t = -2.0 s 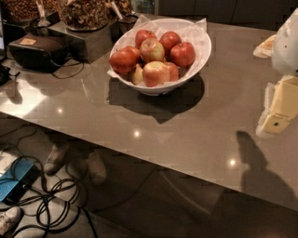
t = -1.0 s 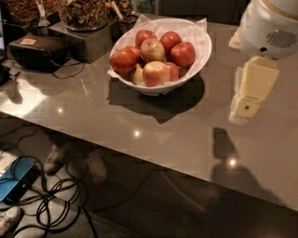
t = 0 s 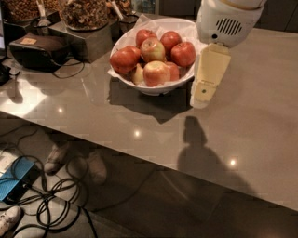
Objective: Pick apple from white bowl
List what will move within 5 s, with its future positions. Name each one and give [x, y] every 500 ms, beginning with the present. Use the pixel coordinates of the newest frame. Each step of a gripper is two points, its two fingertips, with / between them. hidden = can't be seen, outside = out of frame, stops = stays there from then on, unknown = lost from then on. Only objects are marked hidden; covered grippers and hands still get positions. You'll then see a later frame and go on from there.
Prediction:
robot gripper: [198, 106]/[202, 36] [176, 93]/[183, 32] [168, 88]/[179, 31] [156, 81]/[175, 34] [150, 78]/[175, 38] [149, 76]/[179, 40] [150, 76]/[185, 45] [144, 86]/[186, 56] [138, 96]/[187, 67] [136, 93]/[186, 66] [131, 82]/[184, 61]

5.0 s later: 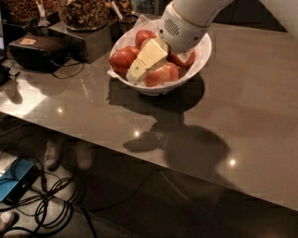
robot gripper: [131, 82]/[184, 61] [126, 82]/[178, 62] [124, 83]/[169, 65] [127, 80]/[166, 64] [129, 78]/[166, 62] [133, 81]/[172, 64] [138, 85]/[180, 67] [144, 87]/[183, 75] [146, 87]/[182, 76] [147, 87]/[176, 78] [148, 86]/[174, 79]

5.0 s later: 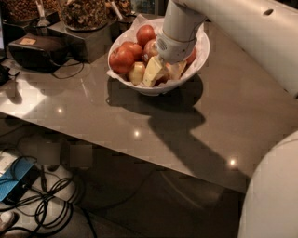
red and yellow apple: [157, 73] [156, 73] [155, 73] [152, 72] [149, 74] [154, 75] [156, 75] stops
robot gripper: [148, 86]/[174, 79] [148, 86]/[173, 78] [148, 86]/[172, 77] [149, 84]/[170, 75] [152, 79]/[167, 72] [154, 77]/[160, 74] [154, 76]/[158, 74] [148, 78]/[163, 72] [133, 83]/[178, 62] [130, 81]/[181, 60] [131, 77]/[187, 59]

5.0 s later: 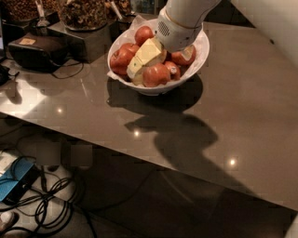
robot gripper: [131, 77]/[187, 59] [134, 72]/[192, 60] [134, 74]/[185, 64] [134, 78]/[178, 66] [137, 79]/[170, 70] [137, 81]/[172, 70] [139, 82]/[173, 72] [141, 83]/[173, 73] [143, 83]/[173, 73] stops

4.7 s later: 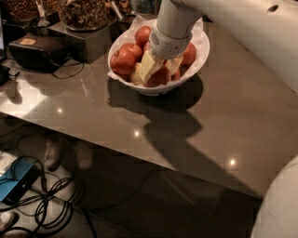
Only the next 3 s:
red and yellow apple: [157, 75] [157, 75] [158, 74] [158, 71] [155, 65] [150, 58] [142, 56]
robot gripper: [144, 83]/[171, 74] [144, 83]/[171, 74] [145, 80]/[172, 71] [145, 76]/[173, 66] [142, 70]/[169, 59] [137, 63]/[164, 52] [130, 61]/[156, 49]

